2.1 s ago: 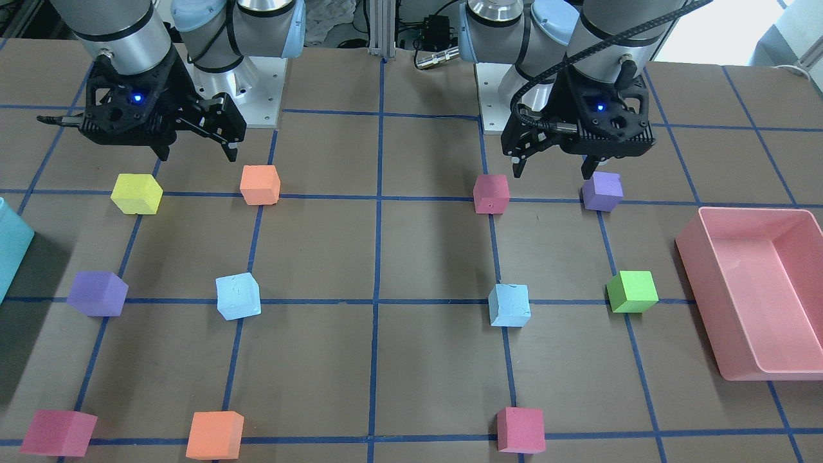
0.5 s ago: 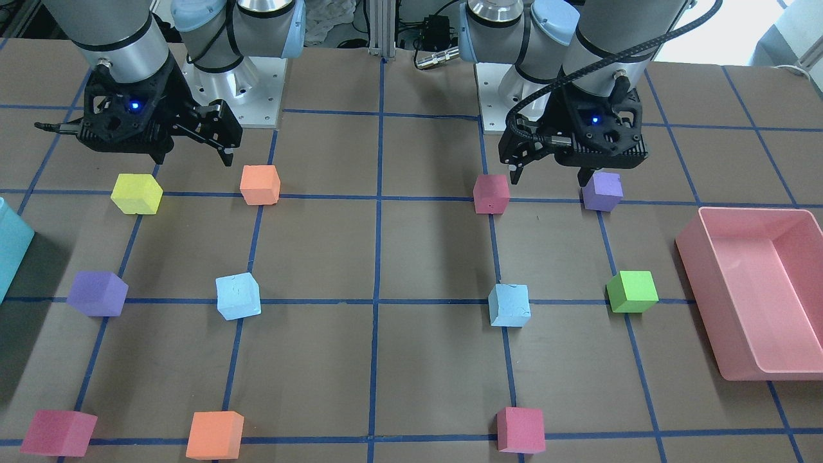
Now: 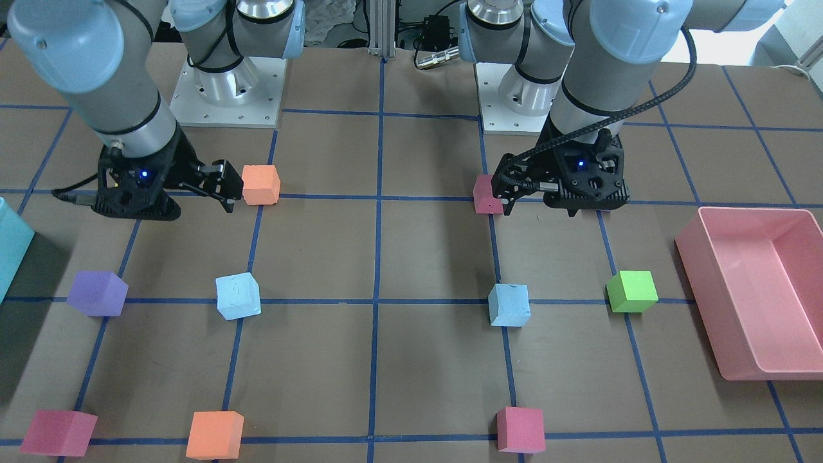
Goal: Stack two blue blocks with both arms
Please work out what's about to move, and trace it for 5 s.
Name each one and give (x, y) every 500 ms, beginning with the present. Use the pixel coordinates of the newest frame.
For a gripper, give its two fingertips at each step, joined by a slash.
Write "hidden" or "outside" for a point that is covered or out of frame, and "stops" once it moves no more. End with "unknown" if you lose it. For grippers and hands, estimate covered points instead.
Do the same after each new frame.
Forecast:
light blue block: (238, 296) (238, 296) (238, 296) (237, 297) (237, 298) (254, 289) (305, 260) (334, 242) (352, 230) (370, 218) (377, 213)
robot's left gripper: (567, 214)/(508, 212) (558, 243)/(501, 241) (555, 269)/(498, 267) (555, 273)/(498, 271) (552, 274)/(496, 272) (552, 276)/(496, 274) (536, 282)/(484, 280) (528, 296)/(479, 295) (524, 302)/(477, 301) (525, 305)/(478, 304) (533, 305)/(485, 305)
robot's right gripper: (229, 205)/(169, 202) (237, 270)/(181, 272) (250, 284)/(199, 293) (256, 285)/(207, 295) (259, 287)/(211, 297) (251, 293)/(222, 297) (308, 263)/(281, 262) (370, 226)/(346, 225) (384, 214)/(360, 213) (384, 212)/(361, 211) (388, 208)/(365, 208)

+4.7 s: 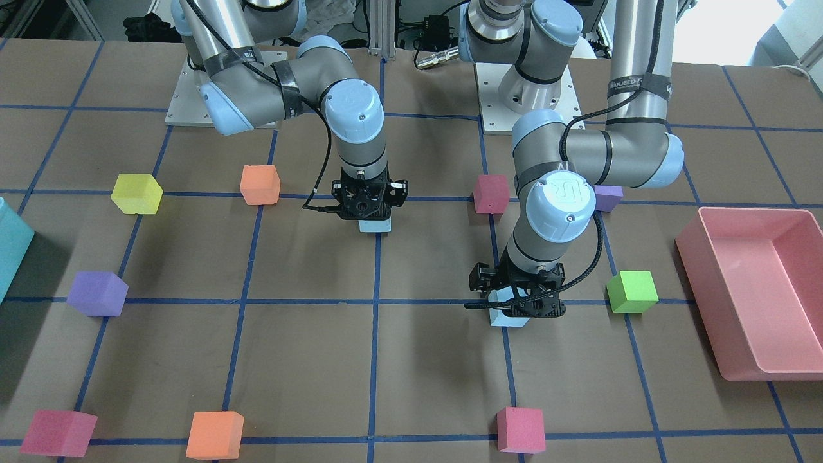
light blue block: (509, 305) (509, 306) (509, 307) (508, 297) (495, 272) (432, 222) (404, 205) (381, 191) (382, 193) stops
robot's left gripper: (529, 305)/(481, 304) (532, 306)/(485, 305) (527, 311)/(486, 311) (531, 308)/(504, 309) (485, 251)/(460, 251) (427, 209)/(401, 207) (397, 194)/(371, 192) (392, 188)/(368, 187) (396, 193)/(373, 192) (395, 201)/(372, 200) (393, 202)/(370, 201)
robot's right gripper: (385, 210)/(362, 210) (390, 208)/(363, 208) (396, 210)/(353, 210) (373, 227)/(325, 223) (276, 227)/(220, 214) (204, 193)/(141, 178) (199, 181)/(132, 171) (190, 186)/(123, 177) stops

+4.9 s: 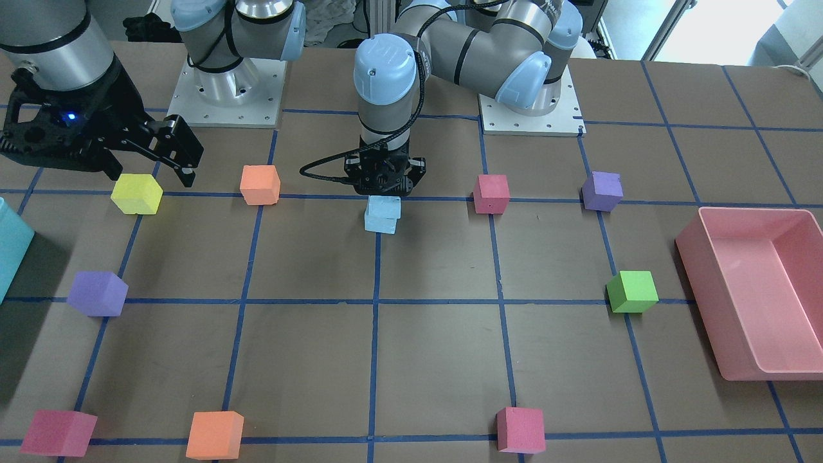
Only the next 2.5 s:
robot's left gripper: (393, 202)/(371, 201) (398, 200)/(355, 197) (420, 211)/(372, 205) (510, 208)/(453, 202) (597, 180)/(533, 174) (622, 177)/(554, 172)
robot's right gripper: (189, 181)/(121, 174) (193, 175)/(125, 171) (204, 168)/(136, 166) stops

